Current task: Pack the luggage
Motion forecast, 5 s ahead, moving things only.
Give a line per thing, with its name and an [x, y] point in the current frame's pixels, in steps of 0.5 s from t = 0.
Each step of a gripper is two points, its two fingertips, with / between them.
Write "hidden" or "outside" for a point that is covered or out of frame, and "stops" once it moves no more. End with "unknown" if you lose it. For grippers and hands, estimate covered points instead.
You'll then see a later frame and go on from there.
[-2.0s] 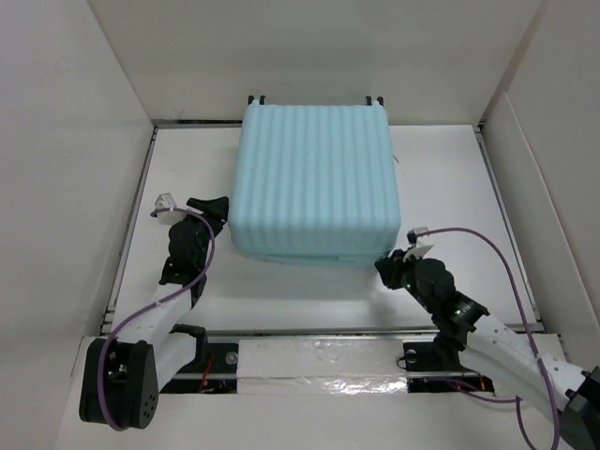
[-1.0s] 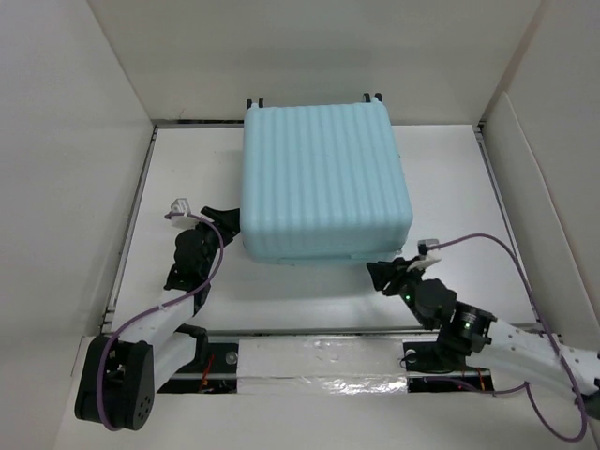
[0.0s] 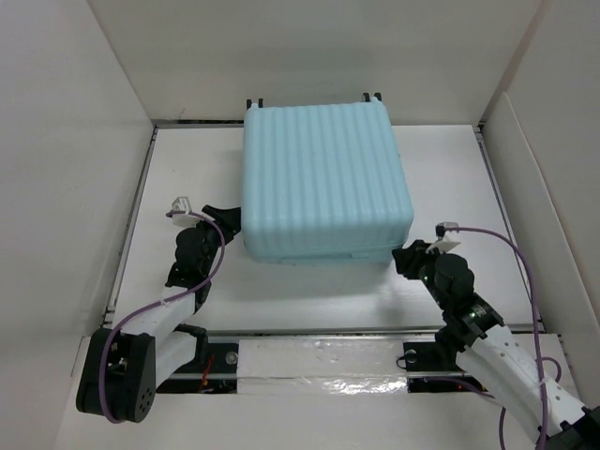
light blue suitcase: [325, 182] [326, 181] [326, 177] [328, 178] [334, 184] [343, 187] [352, 191] [363, 196] [367, 199] [365, 200] [363, 202]
robot's left gripper: [231, 215]/[239, 209] [232, 215]/[239, 209] [234, 212]/[241, 206] [225, 199]/[231, 193] [235, 209]/[242, 203] [256, 219]/[264, 214] [254, 220]/[265, 212] [246, 183]/[266, 168] [267, 150]/[286, 132] [278, 139]/[291, 124] [261, 145]/[266, 136]
robot's right gripper: [394, 248]/[404, 249] [396, 247]/[397, 247] [388, 243]/[388, 243] [383, 247]/[383, 247] [358, 257]/[358, 257] [294, 268]/[294, 268] [274, 274]/[274, 274] [337, 270]/[337, 270] [330, 283]/[330, 283] [337, 285]/[342, 280] [358, 273]/[369, 269]

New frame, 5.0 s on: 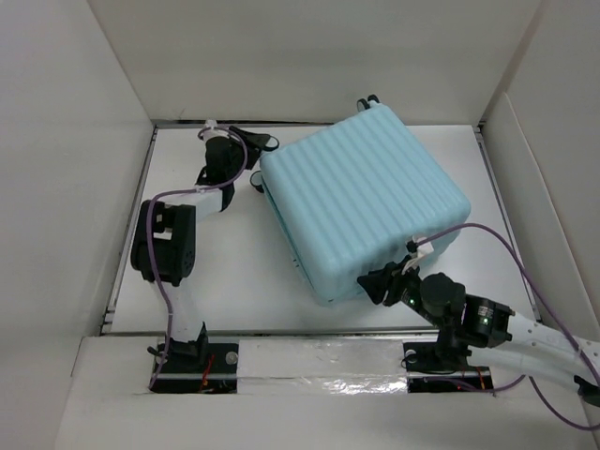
light blue suitcase: [363, 202] [344, 195] [329, 187] [328, 188] [326, 190] [324, 191] [323, 192] [323, 192] [323, 192] [321, 186] [320, 180]
robot's left gripper: [261, 145]/[265, 136] [212, 134]/[217, 125] [212, 149]/[217, 140] [216, 159]/[220, 150] [212, 160]/[217, 150] [206, 176]/[210, 165] [206, 173]/[210, 163] [190, 177]/[198, 155] [227, 201]/[227, 201] [257, 253]/[257, 253] [318, 265]/[318, 265]
robot's right gripper: [358, 273]/[369, 269] [372, 241]/[390, 236] [359, 269]/[361, 267] [355, 275]/[361, 270] [357, 283]/[365, 276] [359, 289]/[365, 281] [357, 291]/[371, 282] [354, 285]/[363, 280] [357, 283]/[357, 283] [359, 274]/[359, 274] [384, 245]/[384, 245]

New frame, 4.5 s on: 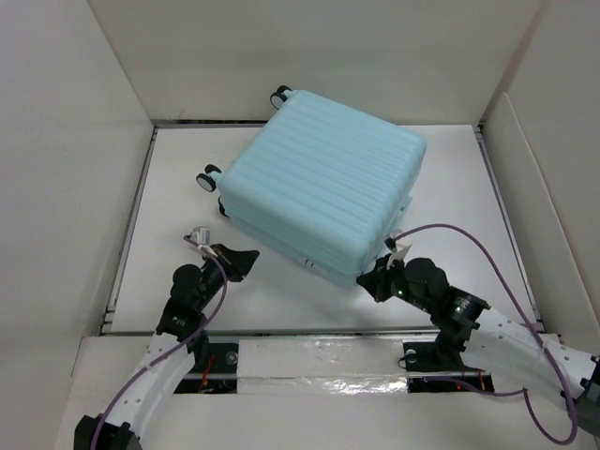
light blue suitcase: [321, 187] [320, 180] [320, 174] [319, 170] [317, 167] [317, 168] [317, 170] [317, 170] [331, 178] [346, 186] [345, 187]
robot's left gripper: [255, 250]/[255, 250] [316, 267]/[316, 267] [345, 248]/[345, 248] [350, 251]/[350, 251] [293, 232]/[305, 231] [195, 186]/[208, 168] [207, 180]/[218, 160] [216, 168]/[221, 156] [217, 178]/[223, 167] [250, 220]/[257, 211] [276, 248]/[276, 248]
robot's right gripper: [358, 275]/[358, 275] [383, 246]/[383, 246] [376, 252]/[376, 252] [357, 257]/[357, 257] [340, 252]/[340, 252] [338, 254]/[338, 254] [333, 256]/[333, 256] [333, 257]/[333, 257] [329, 256]/[329, 256] [273, 265]/[273, 265] [281, 268]/[281, 268]

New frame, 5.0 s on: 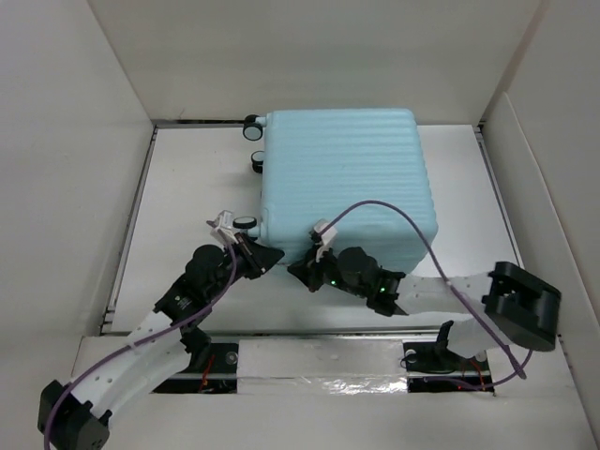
light blue suitcase: [345, 188] [366, 182] [366, 182] [366, 182] [366, 182] [366, 183] [357, 186] [347, 188] stops
robot's left gripper: [280, 250]/[280, 250] [350, 232]/[350, 232] [263, 173]/[280, 166] [256, 132]/[272, 115] [258, 119]/[271, 104] [270, 114]/[274, 106] [250, 138]/[255, 129] [227, 153]/[233, 142] [232, 152]/[238, 141] [231, 162]/[236, 151] [231, 162]/[236, 151]
robot's right gripper: [287, 268]/[287, 268] [337, 258]/[337, 258] [338, 270]/[338, 270] [338, 274]/[342, 270] [337, 279]/[342, 274] [345, 275]/[354, 268] [367, 254]/[371, 252] [367, 254]/[373, 250] [368, 263]/[375, 258] [362, 271]/[368, 267] [363, 272]/[374, 268]

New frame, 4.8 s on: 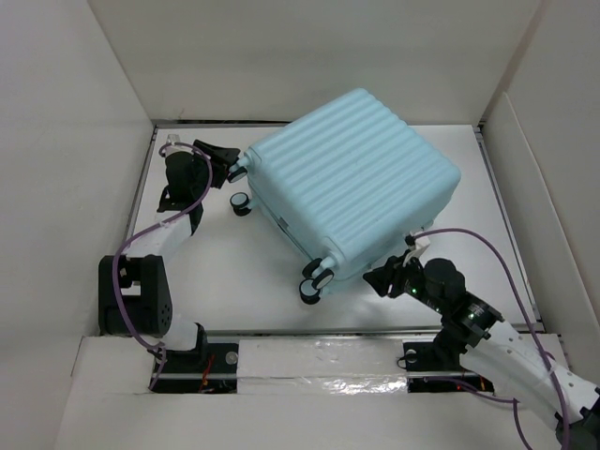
robot's left gripper: [231, 162]/[236, 151] [230, 161]/[235, 151] [220, 176]/[226, 166] [286, 226]/[309, 233] [309, 246]/[329, 261] [336, 252]/[343, 258] [343, 240]/[349, 244] [242, 151]/[267, 144] [213, 161]/[247, 165] [229, 166]/[260, 177] [232, 175]/[258, 185]
robot's right gripper: [363, 273]/[372, 269] [360, 270]/[372, 265] [362, 268]/[363, 267] [364, 267]/[364, 267] [363, 268]/[363, 268] [345, 285]/[345, 285] [332, 272]/[332, 272] [319, 277]/[319, 277] [318, 286]/[318, 286] [328, 291]/[328, 291] [327, 291]/[327, 291]

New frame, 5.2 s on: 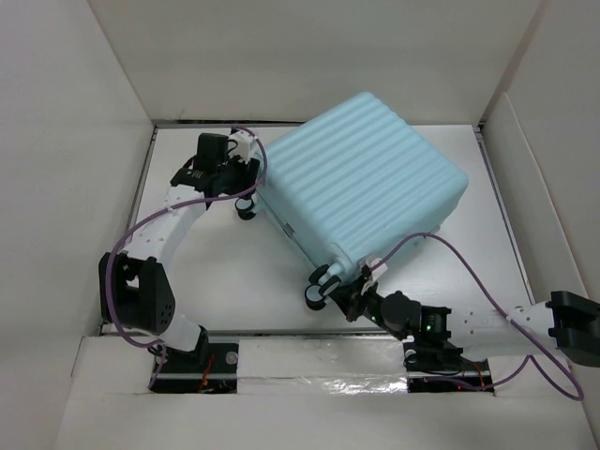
light blue suitcase: [357, 195] [362, 188] [365, 175] [363, 172] [365, 171] [370, 170] [385, 177] [372, 183] [395, 189] [401, 178] [397, 182]
robot's left gripper: [239, 182]/[253, 188] [249, 182]/[264, 188] [271, 202]/[282, 205] [275, 199]/[297, 202] [275, 198]/[287, 199] [265, 180]/[279, 180] [315, 218]/[328, 219] [295, 217]/[306, 217] [333, 239]/[341, 238] [346, 223]/[353, 220] [334, 224]/[340, 221]
robot's right gripper: [327, 291]/[327, 291] [347, 280]/[347, 280] [395, 253]/[395, 253] [378, 251]/[378, 251] [379, 251]/[379, 251] [358, 241]/[358, 241] [353, 242]/[353, 242] [283, 233]/[283, 233] [313, 252]/[313, 252] [308, 240]/[309, 240] [315, 256]/[332, 248]

